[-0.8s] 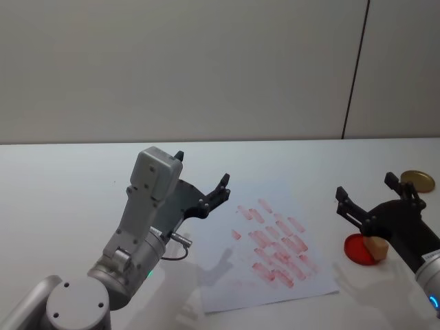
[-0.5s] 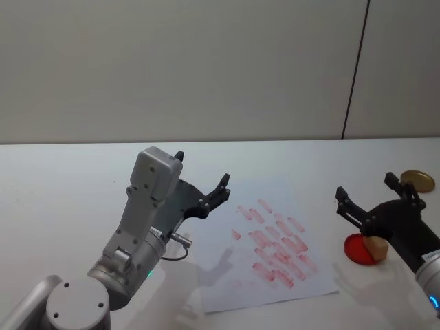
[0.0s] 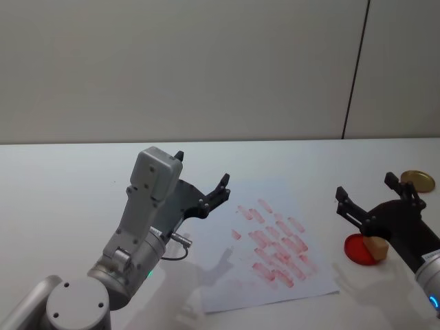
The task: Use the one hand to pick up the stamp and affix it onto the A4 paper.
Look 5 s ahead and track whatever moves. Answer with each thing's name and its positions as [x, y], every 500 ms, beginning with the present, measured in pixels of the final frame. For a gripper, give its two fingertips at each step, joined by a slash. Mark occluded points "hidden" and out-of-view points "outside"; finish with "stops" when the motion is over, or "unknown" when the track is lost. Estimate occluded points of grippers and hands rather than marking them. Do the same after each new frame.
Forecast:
wooden stamp: [375, 244] [375, 244] [375, 244] [372, 244] [372, 244] [371, 243] [371, 241] [344, 229] [319, 219] [302, 221] [294, 225]
robot's right gripper: [338, 194]/[383, 179] [337, 197]/[383, 184] [346, 210]/[392, 199] [352, 225]/[397, 215] [347, 238]/[385, 229] [354, 239]/[372, 234] [358, 232]/[368, 229] [340, 219]/[349, 216] [305, 208]/[314, 205] [290, 211]/[299, 208] [282, 217]/[290, 214]

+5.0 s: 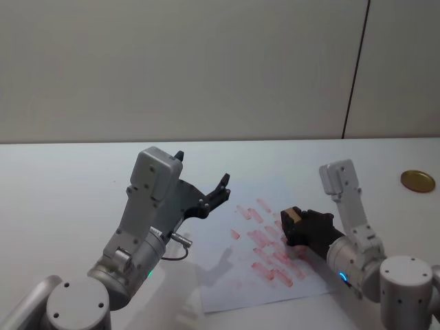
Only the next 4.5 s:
wooden stamp: [294, 225] [289, 227] [289, 223] [291, 211] [301, 175] [329, 178] [353, 201] [365, 229] [365, 239] [362, 241]
robot's right gripper: [282, 217]/[290, 214] [280, 221]/[288, 218] [280, 223]/[288, 220] [279, 204]/[288, 201] [286, 155]/[295, 152] [314, 152]/[324, 149] [341, 193]/[351, 190] [353, 221]/[363, 219] [350, 232]/[369, 227] [343, 227]/[381, 217]

